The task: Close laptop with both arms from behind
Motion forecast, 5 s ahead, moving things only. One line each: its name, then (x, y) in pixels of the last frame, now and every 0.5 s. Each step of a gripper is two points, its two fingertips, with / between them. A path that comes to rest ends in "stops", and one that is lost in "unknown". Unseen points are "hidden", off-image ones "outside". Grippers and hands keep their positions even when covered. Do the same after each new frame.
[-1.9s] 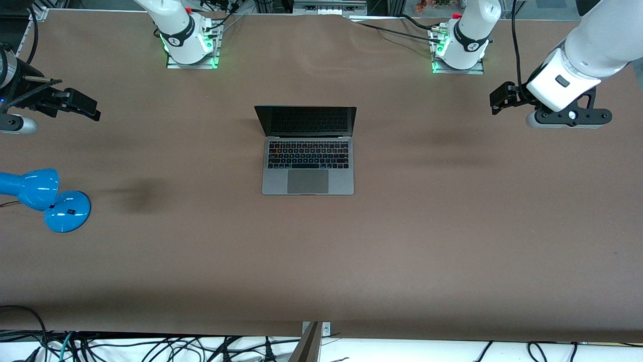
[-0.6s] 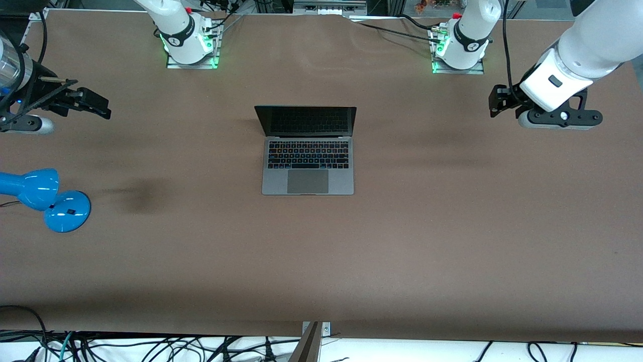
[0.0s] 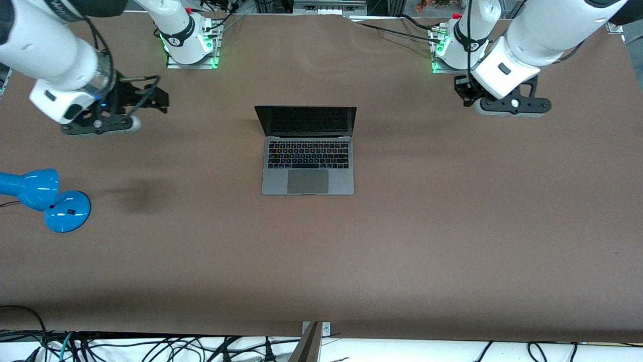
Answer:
robot's left gripper: (465, 103)/(466, 103) (419, 82)/(419, 82) (393, 79)/(394, 79) (366, 87)/(367, 87) (353, 99)/(353, 99) (350, 105)/(351, 104) (350, 101)/(350, 101) (348, 93)/(348, 93) (344, 102)/(344, 101) (342, 112)/(342, 112) (344, 120)/(344, 120)
robot's right gripper: (125, 114)/(164, 110) (188, 99)/(224, 100) (224, 97)/(258, 97) (251, 91)/(275, 93) (264, 89)/(273, 90) (264, 85)/(270, 85) (265, 90)/(271, 90) (267, 100)/(273, 100) (266, 108)/(273, 108) (266, 110)/(273, 110) (268, 118)/(275, 118)

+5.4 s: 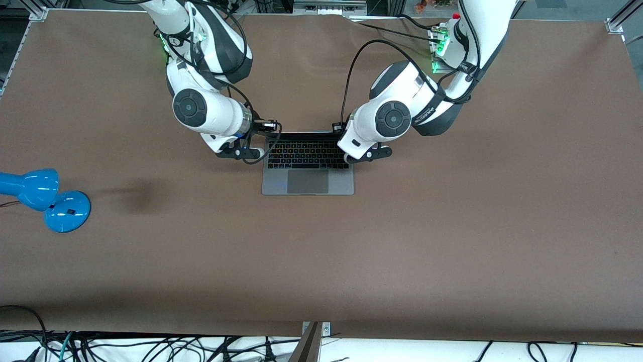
robot's left gripper: (346, 126)/(347, 126) (348, 132)/(349, 132) (348, 140)/(348, 140) (348, 150)/(349, 150) (347, 156)/(348, 156) (348, 160)/(348, 160) (348, 162)/(348, 162) (345, 165)/(345, 165) (346, 168)/(346, 168) stops
robot's right gripper: (264, 128)/(270, 128) (263, 136)/(264, 136) (259, 144)/(259, 144) (260, 155)/(261, 155) (264, 162)/(265, 162) (266, 170)/(266, 170) (264, 178)/(265, 178) (264, 182)/(264, 182) (265, 186)/(266, 186) (267, 189)/(268, 189) (268, 190)/(269, 190)

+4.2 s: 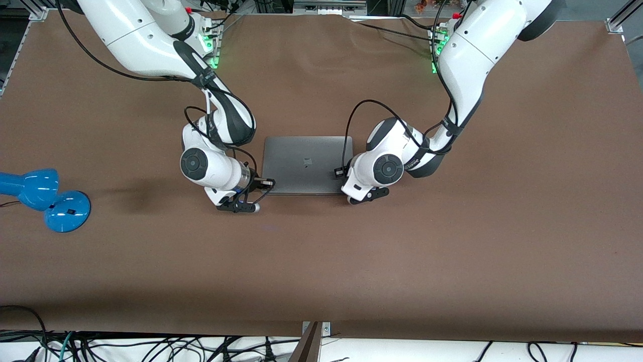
robot's left gripper: (346, 168)/(346, 168) (347, 170)/(347, 170) (347, 173)/(348, 173) (345, 177)/(362, 172) (350, 169)/(377, 162) (371, 150)/(401, 145) (418, 151)/(451, 148) (465, 141)/(501, 140) (524, 136)/(562, 136) (552, 129)/(591, 130) (558, 120)/(597, 123)
robot's right gripper: (266, 187)/(267, 187) (268, 190)/(268, 190) (268, 190)/(269, 190) (254, 189)/(268, 189) (206, 177)/(235, 178) (127, 157)/(161, 163) (87, 137)/(124, 142) (72, 125)/(110, 129) (72, 132)/(110, 136) stops

